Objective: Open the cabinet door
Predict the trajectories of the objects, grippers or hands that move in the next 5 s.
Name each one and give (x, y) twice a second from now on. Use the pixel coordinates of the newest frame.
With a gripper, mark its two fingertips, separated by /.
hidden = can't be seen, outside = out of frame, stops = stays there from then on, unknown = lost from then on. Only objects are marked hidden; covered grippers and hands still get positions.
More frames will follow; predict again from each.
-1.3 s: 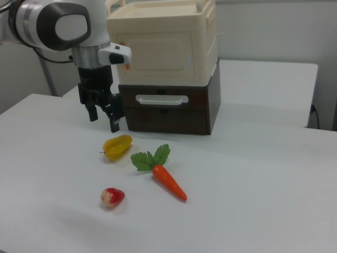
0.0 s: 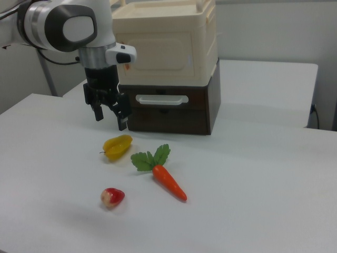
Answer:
cream cabinet door with orange handle: (155, 55) (155, 55) (155, 55) (155, 55) (155, 55) (155, 55) (155, 56) (154, 57) (156, 59) (162, 64) (167, 68)
gripper: (123, 129)/(102, 120) (132, 107)/(110, 101) (133, 87)/(113, 80) (125, 67)/(108, 63) (127, 58)/(111, 56) (130, 57)/(119, 57) (127, 58)/(123, 58) (126, 59)/(123, 59) (121, 68)/(118, 68) (130, 94)/(117, 91) (131, 110)/(110, 103)

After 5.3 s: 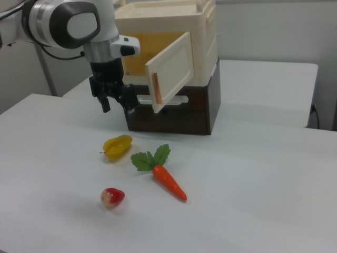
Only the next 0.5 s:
cream cabinet door with orange handle: (171, 71) (177, 72)

